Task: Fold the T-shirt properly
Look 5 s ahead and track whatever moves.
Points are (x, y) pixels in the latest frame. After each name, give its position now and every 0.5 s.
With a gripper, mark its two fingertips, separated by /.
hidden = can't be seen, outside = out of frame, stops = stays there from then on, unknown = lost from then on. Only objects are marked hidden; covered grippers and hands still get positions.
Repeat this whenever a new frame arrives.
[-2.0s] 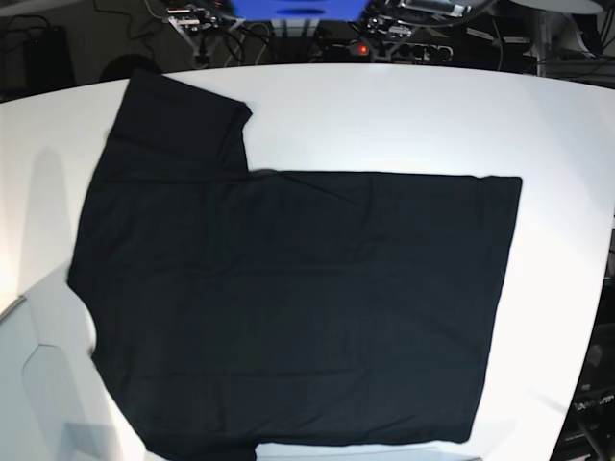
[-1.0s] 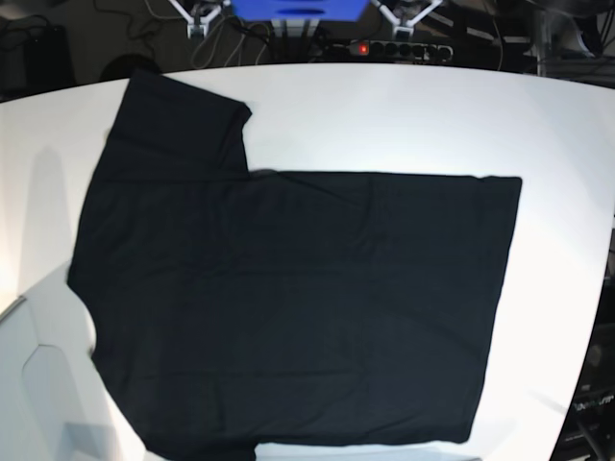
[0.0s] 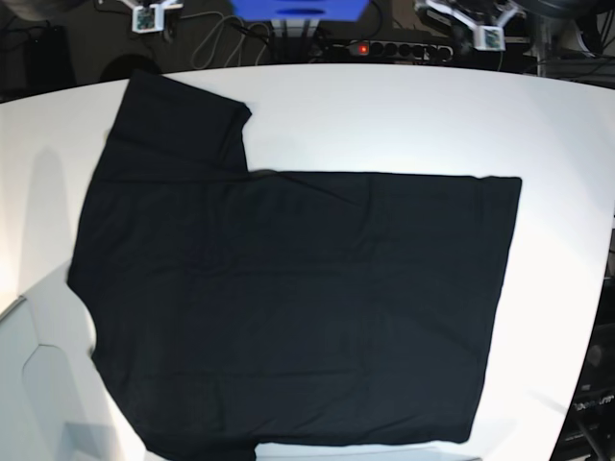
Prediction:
robot's left gripper: (458, 46)/(458, 46) (519, 120)/(501, 123) (526, 160)/(499, 171) (539, 174)/(512, 185) (526, 176)/(500, 185) (521, 177)/(505, 183) (512, 180)/(512, 181) (517, 184)/(516, 184) (508, 172)/(508, 173) stops
robot's right gripper: (175, 38)/(173, 39) (179, 84)/(162, 86) (170, 106)/(144, 107) (167, 106)/(141, 107) (162, 106)/(136, 106) (157, 106)/(131, 107) (153, 112)/(127, 112) (133, 126)/(108, 125) (129, 137)/(96, 133) (132, 141)/(100, 136) (107, 142)/(106, 142)

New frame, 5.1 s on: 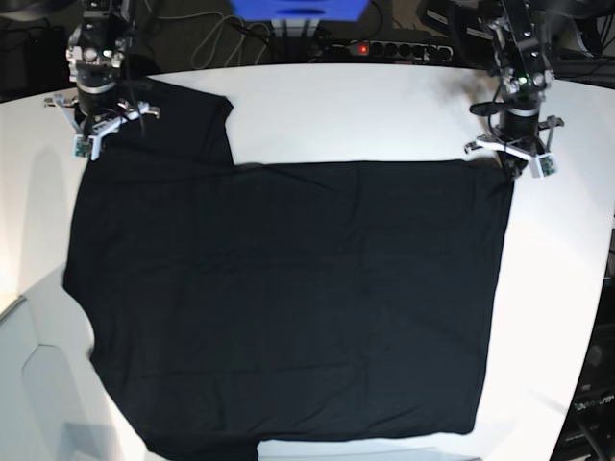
black T-shirt: (275, 284) (277, 285) (277, 285) (277, 285) (276, 285) (275, 284) (278, 288) (281, 308) (291, 327) (297, 338) (297, 339)
robot's left gripper: (510, 173)/(509, 173) (524, 173)/(523, 173) (523, 173)/(522, 173) (523, 173)/(522, 173) (522, 173)/(521, 173) (522, 171)/(521, 171) (535, 170)/(534, 171) (542, 225)/(541, 226) (537, 274)/(536, 275) (528, 311)/(527, 311) (522, 312)/(521, 313)
robot's right gripper: (105, 148)/(104, 148) (102, 153)/(100, 152) (135, 146)/(103, 148) (122, 138)/(92, 136) (114, 142)/(112, 142) (101, 154)/(99, 154) (98, 155)/(96, 155) (101, 238)/(100, 238) (125, 322)/(124, 322) (139, 351)/(138, 351) (134, 348)/(132, 348)

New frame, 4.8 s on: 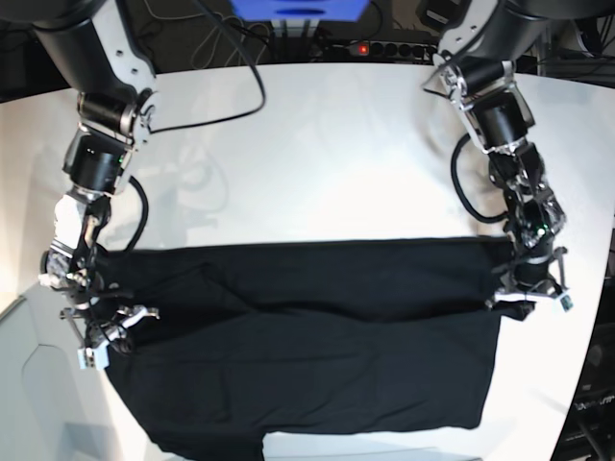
black T-shirt: (297, 339) (297, 339) (297, 339) (297, 339) (296, 335) (294, 329) (292, 311) (292, 298) (293, 311) (293, 311) (299, 272)
robot's left gripper: (524, 313)/(523, 314) (532, 312)/(511, 327) (529, 242)/(502, 258) (520, 247)/(494, 263) (502, 260)/(500, 261) (502, 248)/(500, 249) (508, 225)/(506, 226) (539, 221)/(537, 221) (551, 249)/(550, 250) (554, 253)/(553, 254) (554, 186)/(552, 187)
robot's right gripper: (134, 348)/(132, 348) (140, 348)/(125, 347) (124, 307)/(98, 308) (117, 294)/(91, 295) (98, 272)/(74, 270) (85, 257)/(76, 256) (80, 237)/(77, 237) (66, 244)/(62, 245) (53, 276)/(50, 277) (57, 290)/(53, 291) (54, 227)/(50, 228)

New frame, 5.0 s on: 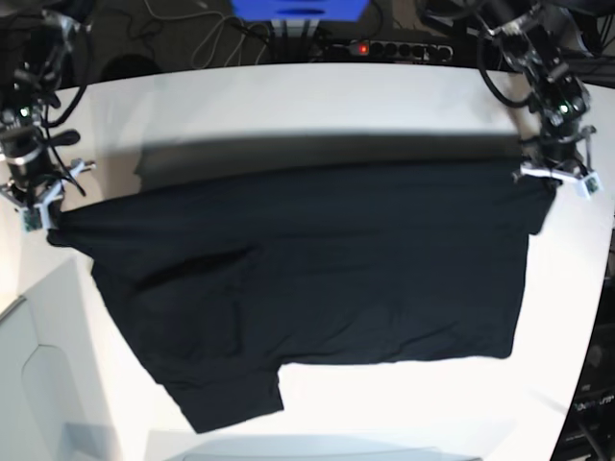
black T-shirt: (299, 272) (299, 248) (299, 225) (299, 205) stops
robot's left gripper: (554, 186)/(552, 187) (534, 141)/(532, 142) (536, 120)/(535, 121) (537, 111)/(536, 112) (550, 105)/(528, 116) (600, 160)/(579, 177) (580, 218)/(551, 238) (585, 238)/(560, 261) (548, 284)/(519, 299) (526, 294)/(497, 306) (513, 300)/(511, 300)
robot's right gripper: (54, 227)/(50, 228) (58, 168)/(54, 168) (73, 121)/(70, 122) (79, 106)/(75, 106) (84, 109)/(63, 114) (52, 203)/(20, 204) (121, 309)/(95, 312) (144, 314)/(120, 313) (153, 304)/(148, 305) (163, 301)/(161, 301) (164, 303)/(161, 303)

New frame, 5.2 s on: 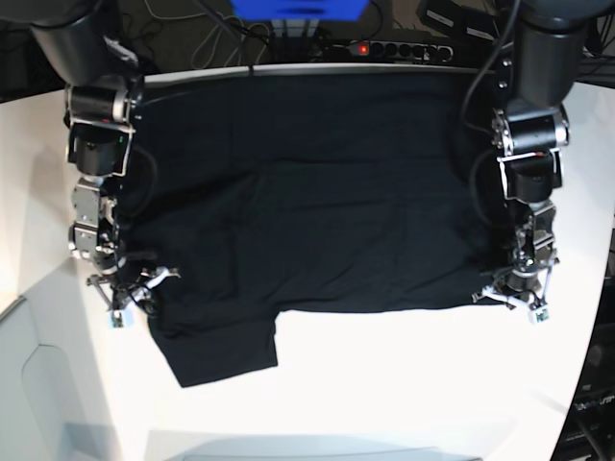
black T-shirt: (300, 203) (301, 188) (302, 173) (303, 169) stops
robot's left gripper: (509, 301)/(507, 302) (528, 304)/(527, 304) (542, 242)/(541, 243) (535, 217)/(526, 222) (561, 207)/(542, 219) (555, 219)/(538, 232) (544, 221)/(537, 226) (553, 233)/(552, 234) stops
robot's right gripper: (157, 306)/(154, 307) (133, 317)/(130, 318) (128, 274)/(124, 275) (137, 242)/(124, 246) (139, 262)/(113, 268) (141, 270)/(115, 275) (138, 285)/(112, 290) (137, 315)/(112, 318) (144, 318)/(117, 319) (164, 286)/(137, 291) (154, 299)/(152, 300)

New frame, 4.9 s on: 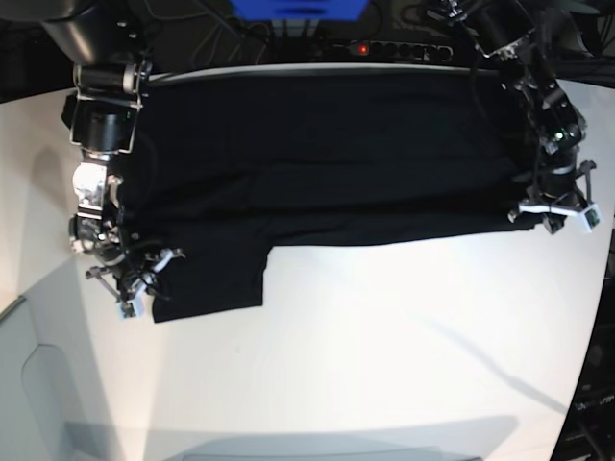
black T-shirt: (303, 169) (305, 163) (306, 158) (308, 152) (310, 146) (311, 143) (311, 141) (310, 140) (309, 140) (309, 140) (309, 159)
robot's left gripper: (552, 229)/(551, 230) (562, 238)/(561, 239) (566, 207)/(565, 208) (571, 198)/(570, 198) (579, 184)/(578, 184) (570, 163)/(570, 164) (559, 145)/(558, 146) (553, 133)/(549, 137) (559, 126)/(544, 141) (549, 118)/(536, 134) (541, 148)/(531, 160)
robot's right gripper: (159, 291)/(158, 291) (130, 292)/(128, 293) (123, 207)/(121, 208) (133, 161)/(131, 161) (127, 145)/(126, 146) (128, 142)/(126, 143) (126, 130)/(124, 131) (132, 119)/(114, 128) (141, 141)/(109, 156) (153, 136)/(124, 148) (150, 157)/(122, 167)

